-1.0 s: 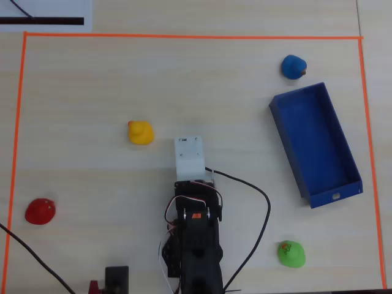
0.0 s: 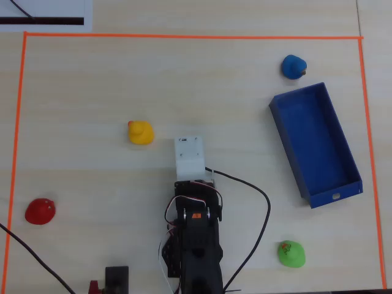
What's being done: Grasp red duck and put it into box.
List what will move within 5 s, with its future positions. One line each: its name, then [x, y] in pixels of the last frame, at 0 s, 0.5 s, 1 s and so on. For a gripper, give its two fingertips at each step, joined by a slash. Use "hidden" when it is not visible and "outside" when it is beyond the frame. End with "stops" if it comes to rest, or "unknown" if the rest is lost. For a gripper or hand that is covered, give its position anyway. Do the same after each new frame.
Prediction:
gripper: [194, 184]/[193, 184] [194, 184]/[193, 184] [194, 184]/[193, 184] [192, 184]/[191, 184] [142, 166]/[139, 167] [57, 231]/[44, 242] [37, 216]/[22, 229] [41, 198]/[26, 209] [47, 206]/[32, 217] [51, 204]/[36, 214] [54, 201]/[47, 205]

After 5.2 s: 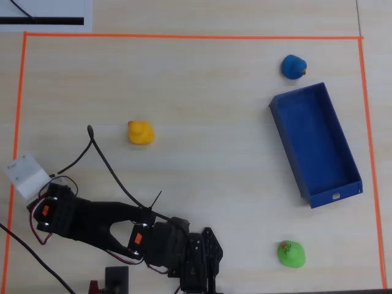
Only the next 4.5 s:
red duck: hidden [176, 44] hidden hidden hidden hidden hidden [322, 173] [332, 168] [333, 168]
gripper: [58, 201]/[53, 204] [99, 96]/[92, 97] [311, 67]/[306, 64] [345, 143]/[342, 138] [321, 158]/[318, 154] [326, 150]/[320, 142] [330, 146]/[322, 135] [269, 96]/[269, 96] [196, 173]/[196, 173] [193, 184]/[193, 184]

